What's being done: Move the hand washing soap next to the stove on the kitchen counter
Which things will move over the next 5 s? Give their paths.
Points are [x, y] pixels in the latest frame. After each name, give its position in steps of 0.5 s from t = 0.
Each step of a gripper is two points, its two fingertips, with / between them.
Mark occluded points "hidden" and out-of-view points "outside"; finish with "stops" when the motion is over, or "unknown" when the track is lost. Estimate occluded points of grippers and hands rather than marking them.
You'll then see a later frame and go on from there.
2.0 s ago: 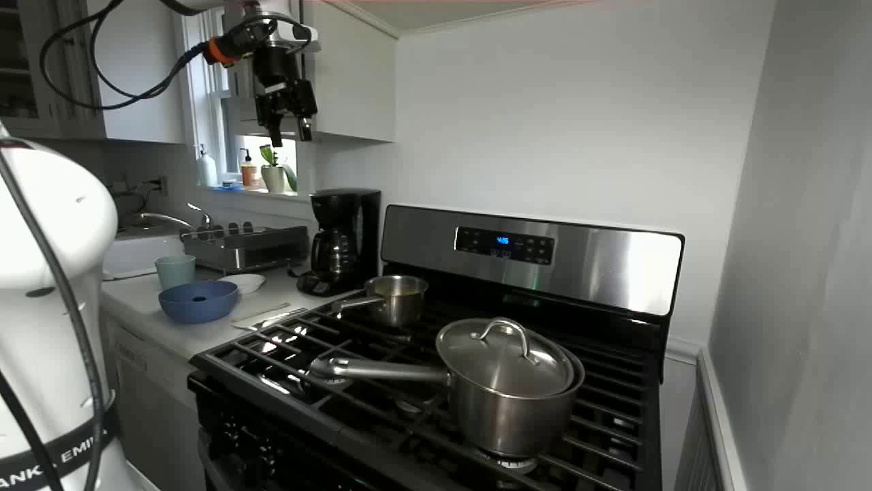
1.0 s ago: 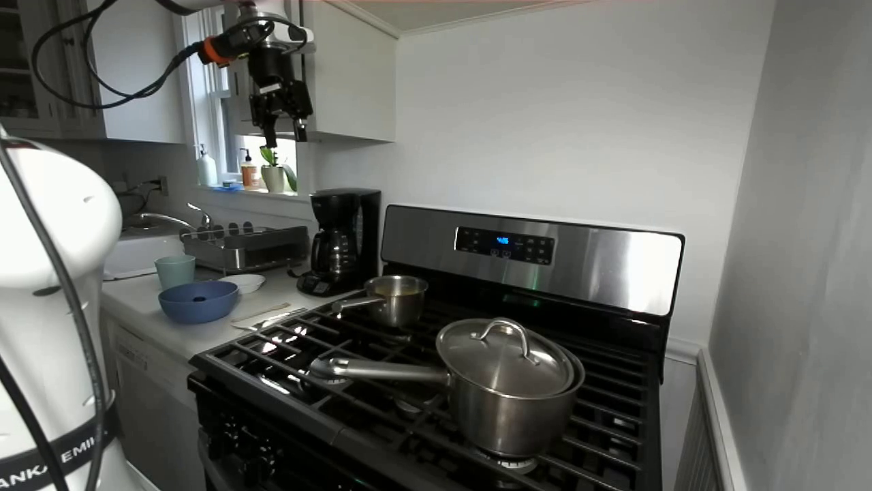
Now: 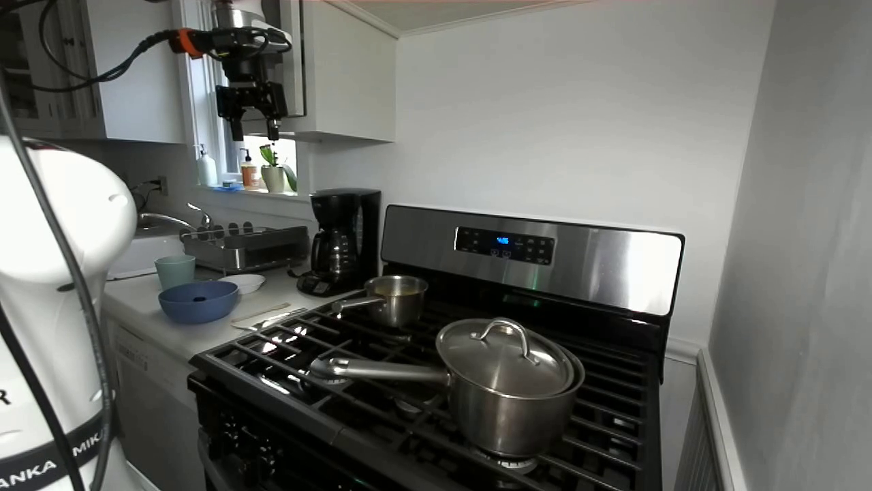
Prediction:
gripper: [274, 141]/[242, 142] [269, 140]/[236, 141] [224, 128]/[184, 132] [190, 135]/[144, 139] [185, 158]/[140, 163] [179, 156]/[136, 161] [176, 193]/[137, 198] [177, 212]/[145, 220] [173, 221]/[144, 231] [178, 228]/[149, 239] [199, 256]/[174, 270]

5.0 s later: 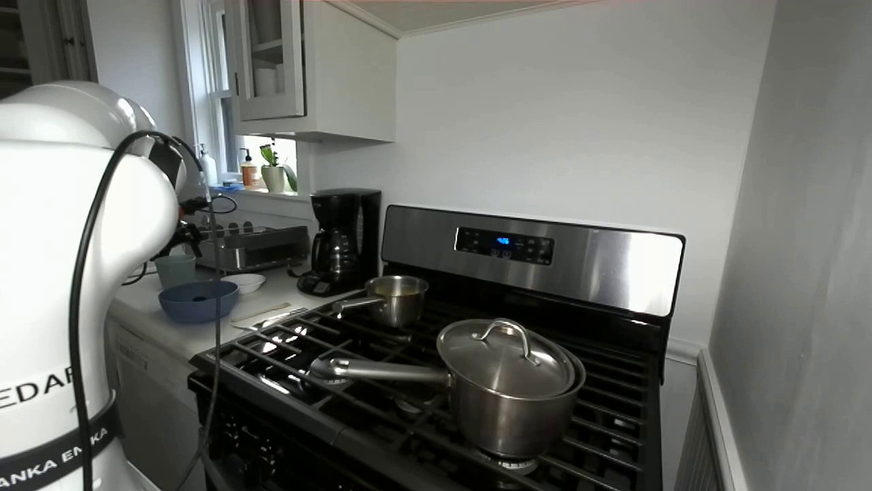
clear green soap bottle: hidden hidden hidden hidden hidden [194, 263] [187, 232] [187, 213] [185, 211] [186, 214] [191, 218]
gripper: [199, 256]/[174, 270] [201, 268]/[177, 283] [205, 274]/[182, 289] [204, 280]/[183, 293] [199, 278]/[182, 288] [195, 258]/[176, 267] [189, 224]/[168, 232] [195, 205]/[171, 210] [199, 204]/[175, 208] [199, 215]/[174, 218] [207, 219]/[186, 223]

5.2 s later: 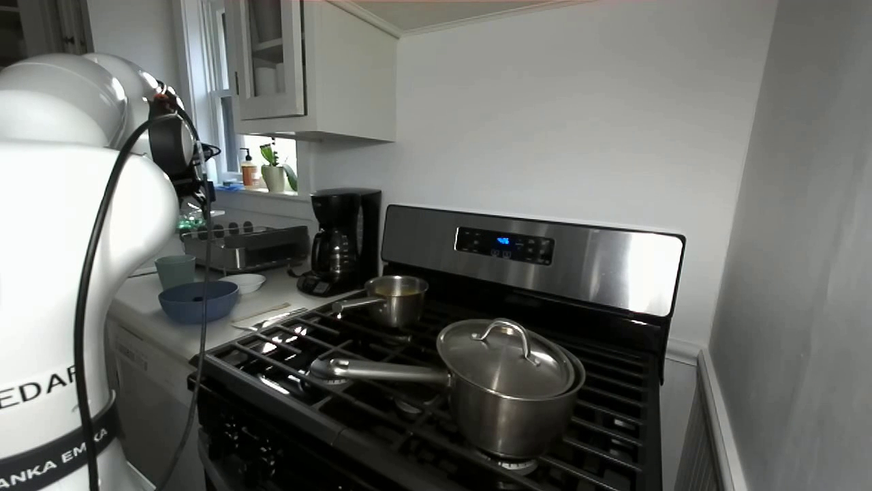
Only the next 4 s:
clear green soap bottle: [193, 220] [222, 227] [236, 241] [249, 255] [261, 270] [266, 291] [270, 303] stops
gripper: [207, 219]/[186, 223] [235, 222]/[218, 227] [267, 240]/[254, 245] [267, 260]/[251, 267] [273, 266]/[256, 274] [279, 271]/[256, 281] [280, 264]/[254, 275] [261, 245]/[234, 251] [243, 240]/[214, 248]

